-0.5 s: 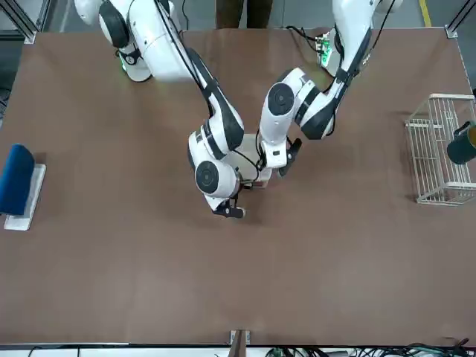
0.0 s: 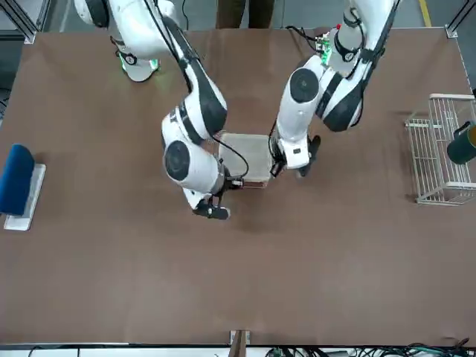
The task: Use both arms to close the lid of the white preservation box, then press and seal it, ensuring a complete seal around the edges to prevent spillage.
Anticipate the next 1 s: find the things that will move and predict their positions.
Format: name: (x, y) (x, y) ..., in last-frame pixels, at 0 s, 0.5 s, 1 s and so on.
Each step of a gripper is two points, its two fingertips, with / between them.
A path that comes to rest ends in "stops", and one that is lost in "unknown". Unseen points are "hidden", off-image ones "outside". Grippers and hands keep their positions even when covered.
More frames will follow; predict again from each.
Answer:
left gripper: (242, 186)/(243, 181) (191, 196)/(194, 187) (106, 191)/(108, 183)
right gripper: (271, 173)/(276, 176) (324, 178)/(331, 182) (374, 161)/(379, 167)

